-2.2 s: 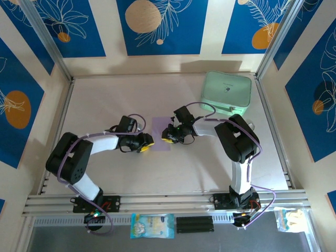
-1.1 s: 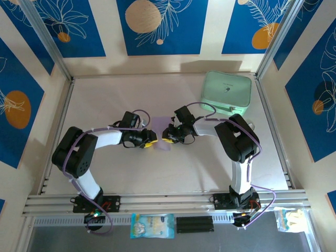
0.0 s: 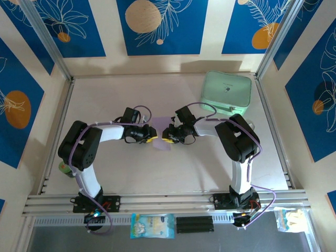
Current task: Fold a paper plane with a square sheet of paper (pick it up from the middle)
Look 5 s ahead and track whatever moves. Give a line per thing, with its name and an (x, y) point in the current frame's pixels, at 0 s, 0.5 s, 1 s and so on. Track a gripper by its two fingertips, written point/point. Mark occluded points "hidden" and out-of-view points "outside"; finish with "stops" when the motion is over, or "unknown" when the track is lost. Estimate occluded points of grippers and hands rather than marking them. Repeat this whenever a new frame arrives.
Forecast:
robot's left gripper: (155, 138)/(157, 136) (156, 137)/(156, 136) (156, 134)/(157, 134) (157, 134)/(157, 134) (157, 134)/(157, 134) (156, 135)/(158, 134) (151, 131)/(155, 127) (156, 131)/(160, 128) (157, 133)/(159, 132) stops
robot's right gripper: (164, 138)/(167, 140) (167, 132)/(173, 133) (162, 142)/(169, 136) (158, 145)/(165, 137) (160, 142)/(164, 137) (161, 141)/(163, 139) (161, 143)/(161, 143) (159, 149)/(159, 149) (162, 148)/(162, 148) (165, 146)/(165, 146) (167, 145)/(167, 145)

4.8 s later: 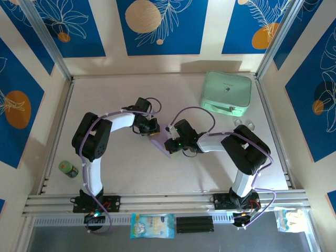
robot's left gripper: (158, 133)/(159, 133) (158, 133)/(159, 133) (158, 133)/(159, 133) (158, 133)/(159, 133) (158, 133)/(159, 133) (159, 133)/(160, 132) (155, 126)/(159, 124) (159, 142)/(161, 140) (159, 143)/(161, 142) stops

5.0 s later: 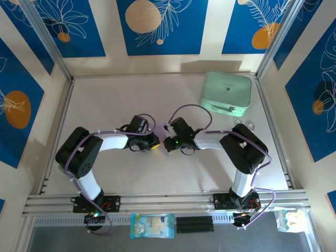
robot's right gripper: (166, 144)/(166, 144) (166, 144)/(166, 144) (166, 143)/(171, 142) (164, 146)/(165, 146) (161, 150)/(161, 150) (163, 151)/(164, 151) stops

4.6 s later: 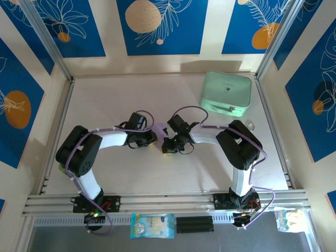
robot's right gripper: (164, 152)/(165, 152) (164, 151)/(164, 151) (160, 148)/(161, 148) (161, 149)/(162, 149) (166, 152)/(166, 152) (168, 153)/(168, 153) (172, 155)/(172, 155) (165, 151)/(165, 151) stops

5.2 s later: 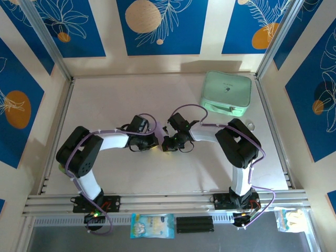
robot's left gripper: (156, 145)/(157, 144) (147, 141)/(148, 141) (136, 135)/(138, 134) (135, 135)/(142, 129) (142, 142)/(150, 135) (145, 145)/(150, 141) (150, 140)/(153, 137) (148, 138)/(152, 134) (149, 139)/(152, 136) (152, 135)/(155, 133) (153, 136)/(156, 133)
robot's right gripper: (165, 151)/(165, 151) (164, 150)/(164, 150) (164, 150)/(165, 150) (160, 139)/(162, 140) (160, 138)/(163, 139) (161, 138)/(164, 139) (162, 137)/(165, 138) (163, 136)/(167, 137) stops

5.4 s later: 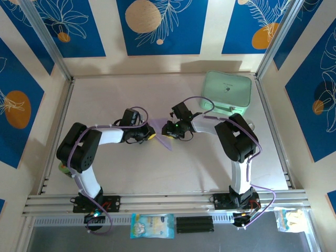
robot's left gripper: (155, 134)/(155, 133) (154, 131)/(154, 131) (154, 131)/(154, 131) (153, 131)/(153, 131) (153, 132)/(154, 131) (145, 131)/(150, 126) (143, 138)/(146, 134) (136, 133)/(140, 128) (146, 141)/(148, 140) (151, 138)/(152, 137) (150, 140)/(152, 139)
robot's right gripper: (164, 134)/(168, 135) (166, 134)/(172, 132) (163, 142)/(168, 140) (164, 141)/(168, 139) (163, 139)/(167, 137) (160, 140)/(162, 138) (159, 143)/(160, 142) (159, 143)/(161, 142) (163, 145)/(165, 145) stops

